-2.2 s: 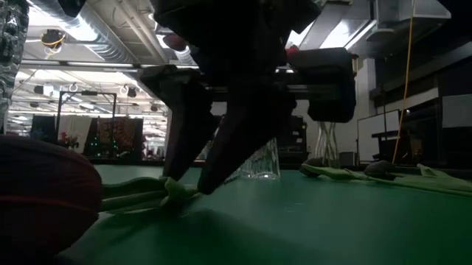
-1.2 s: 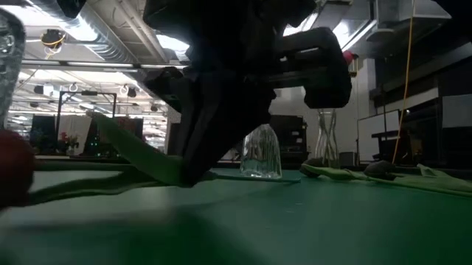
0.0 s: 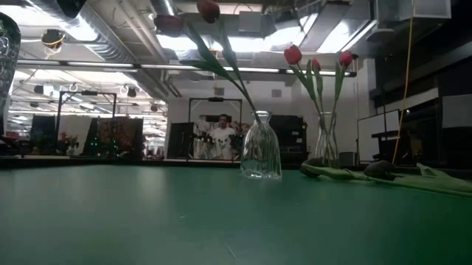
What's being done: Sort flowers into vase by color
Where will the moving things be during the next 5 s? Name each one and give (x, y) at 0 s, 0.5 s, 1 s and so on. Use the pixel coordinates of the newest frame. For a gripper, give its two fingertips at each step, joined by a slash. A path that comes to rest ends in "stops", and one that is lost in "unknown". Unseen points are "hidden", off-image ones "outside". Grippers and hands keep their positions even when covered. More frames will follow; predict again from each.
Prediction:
red tulip: hidden hidden (289, 4) (270, 7) (262, 25) (254, 41) (246, 56) (239, 62) (233, 65) stops
robot's right gripper: outside outside outside outside outside (263, 18)/(264, 18) (256, 25)/(258, 33) (267, 23)/(269, 36) (317, 86)/(325, 94) (326, 147)/(337, 147) (343, 176)/(352, 175)

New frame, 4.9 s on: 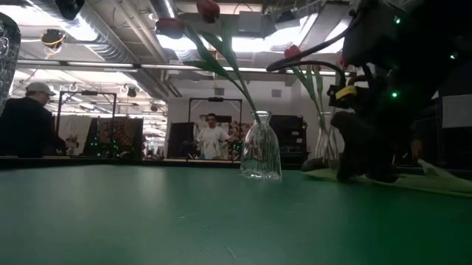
dark purple tulip: (367, 178) (354, 170) (348, 120) (341, 63) hidden hidden hidden hidden hidden hidden hidden
robot's right gripper: (340, 174)/(351, 172) (348, 175)/(349, 175) (338, 129)/(339, 129) outside outside outside outside outside outside outside outside

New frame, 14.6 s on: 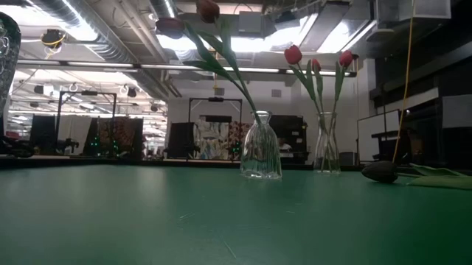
robot's right gripper: outside outside outside outside outside outside outside (414, 107)/(416, 98) (414, 156)/(409, 147) (430, 170)/(422, 166) (420, 184)/(417, 181)

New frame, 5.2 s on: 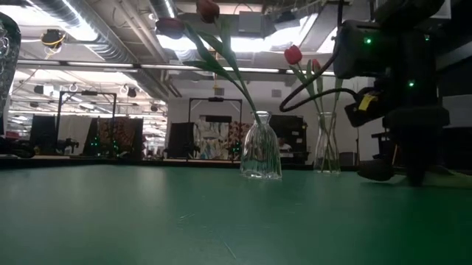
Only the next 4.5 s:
dark purple tulip: (417, 174) (350, 84) hidden hidden hidden hidden hidden hidden hidden hidden
robot's right gripper: (414, 182)/(414, 181) (340, 126)/(341, 127) outside outside outside outside outside outside outside outside

